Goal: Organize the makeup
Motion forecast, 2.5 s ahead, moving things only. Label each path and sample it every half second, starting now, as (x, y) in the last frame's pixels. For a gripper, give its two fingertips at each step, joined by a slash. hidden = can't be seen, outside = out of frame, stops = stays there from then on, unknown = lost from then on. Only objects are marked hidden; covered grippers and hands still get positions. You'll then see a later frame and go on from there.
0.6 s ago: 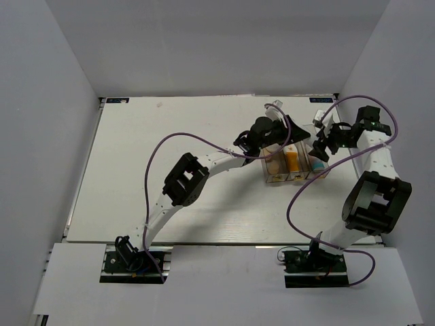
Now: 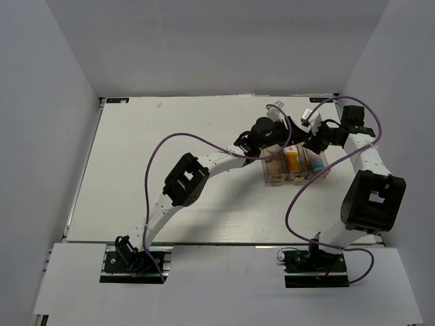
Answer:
translucent white bottle: (306, 137) (303, 134) (303, 133) (310, 121) (309, 134) (309, 147)
robot's left gripper: (304, 138)/(311, 136) (301, 135)/(311, 132) (267, 116)/(279, 108) (226, 117)/(240, 109) (196, 134)/(211, 129) (183, 155)/(199, 150)
robot's right gripper: (302, 145)/(307, 135) (302, 147)/(307, 137) (305, 150)/(311, 141) (307, 138)/(316, 135) (304, 146)/(314, 145) (303, 147)/(319, 145)

